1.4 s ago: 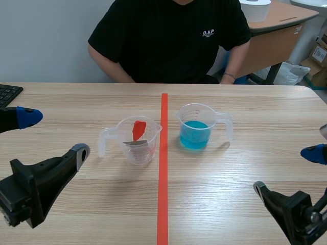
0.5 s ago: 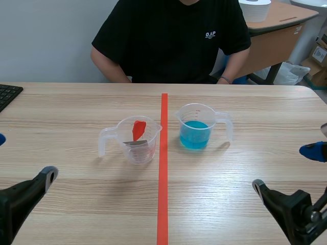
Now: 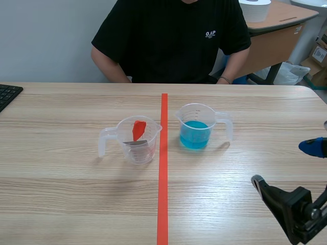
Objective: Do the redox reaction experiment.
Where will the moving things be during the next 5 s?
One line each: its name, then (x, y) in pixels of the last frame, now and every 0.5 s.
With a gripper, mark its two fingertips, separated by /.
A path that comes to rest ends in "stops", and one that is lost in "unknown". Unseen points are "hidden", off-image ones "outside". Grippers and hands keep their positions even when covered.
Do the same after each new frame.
metal strip with red tape tab: (137, 140) (137, 140) (137, 140) (137, 140) (137, 140) (137, 139) (138, 135) (139, 130) (139, 125) (145, 94) (181, 69)
robot's right gripper: (250, 184)/(292, 150) (248, 175)/(290, 139) (202, 174)/(237, 129) (164, 168)/(192, 122) (131, 156)/(156, 110) (135, 136)/(146, 115) (138, 128)/(142, 121) (135, 118)/(136, 117) (137, 108)/(137, 107) (144, 66)/(145, 65) (176, 10)/(178, 9)

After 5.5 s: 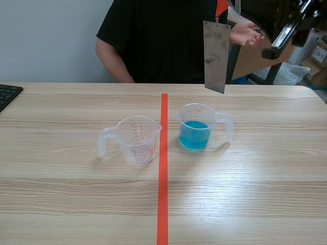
metal strip with red tape tab: (217, 45) (212, 48) (207, 54) (204, 59) stops
robot's left gripper: outside outside outside outside (93, 122)/(93, 122) (153, 108)/(153, 108) (180, 102)/(180, 102) (185, 96)/(185, 96) (179, 96)/(179, 96) stops
robot's right gripper: (223, 2)/(224, 1) (226, 14)/(227, 12) (216, 15)/(217, 14) (210, 21)/(211, 20) stops

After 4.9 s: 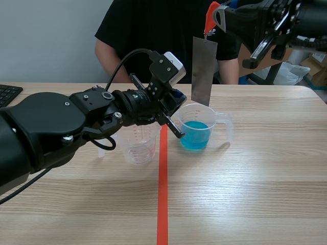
metal strip with red tape tab: (204, 58) (204, 58) (204, 62) (203, 71) (197, 99) (197, 102) (197, 105) (197, 106) (200, 93) (203, 80) (204, 67)
robot's left gripper: (180, 95)/(180, 95) (154, 91)/(154, 91) (42, 139)/(42, 139) outside outside outside stops
robot's right gripper: (210, 21)/(211, 20) (210, 21)/(211, 20) (210, 21)/(211, 20) (206, 37)/(207, 36) (198, 76)/(199, 75) (199, 83)/(200, 82) (199, 83)/(200, 83) (199, 84)/(200, 84) (203, 82)/(204, 81) (203, 55)/(204, 54) (208, 29)/(209, 28)

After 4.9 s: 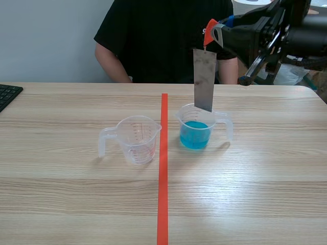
metal strip with red tape tab: (205, 69) (203, 58) (204, 56) (205, 58) stops
robot's left gripper: outside outside outside outside (27, 140)/(27, 140) (119, 121)/(119, 121) (157, 103)/(157, 103) (177, 100)/(177, 100) (182, 95)/(182, 95) (179, 95)/(179, 95) (179, 96)/(179, 96)
robot's right gripper: (208, 36)/(208, 35) (211, 18)/(211, 17) (211, 19)/(212, 18) (212, 21)/(213, 20) stops

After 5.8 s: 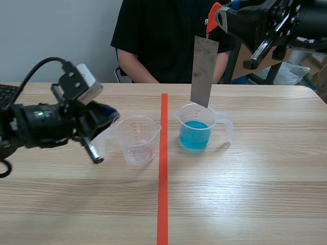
metal strip with red tape tab: (205, 59) (207, 65) (207, 79) (198, 99) (194, 108) (194, 108) (194, 108) (196, 101) (201, 89) (201, 76) (200, 66)
robot's left gripper: (115, 110)/(115, 110) (8, 162)/(8, 162) outside outside outside stops
robot's right gripper: (212, 22)/(213, 21) (214, 29)/(215, 28) (213, 47)/(214, 47) (203, 70)/(204, 69) (194, 84)/(195, 83) (194, 84)/(195, 83) (194, 84)/(195, 83) (194, 84)/(195, 83) (203, 62)/(204, 61) (205, 38)/(206, 37) (209, 22)/(210, 20)

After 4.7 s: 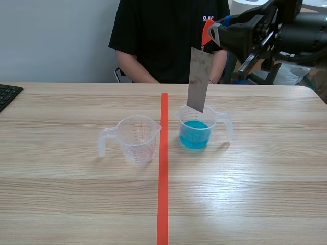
metal strip with red tape tab: (200, 70) (202, 61) (206, 50) stops
robot's left gripper: outside outside outside outside (34, 137)/(34, 137) (110, 108)/(110, 108) (139, 102)/(139, 102) (162, 97)/(162, 97) (172, 95)/(172, 95) (178, 94)/(178, 94) (178, 94)/(178, 94)
robot's right gripper: (205, 37)/(206, 36) (211, 9)/(212, 8) (213, 10)/(214, 8) stops

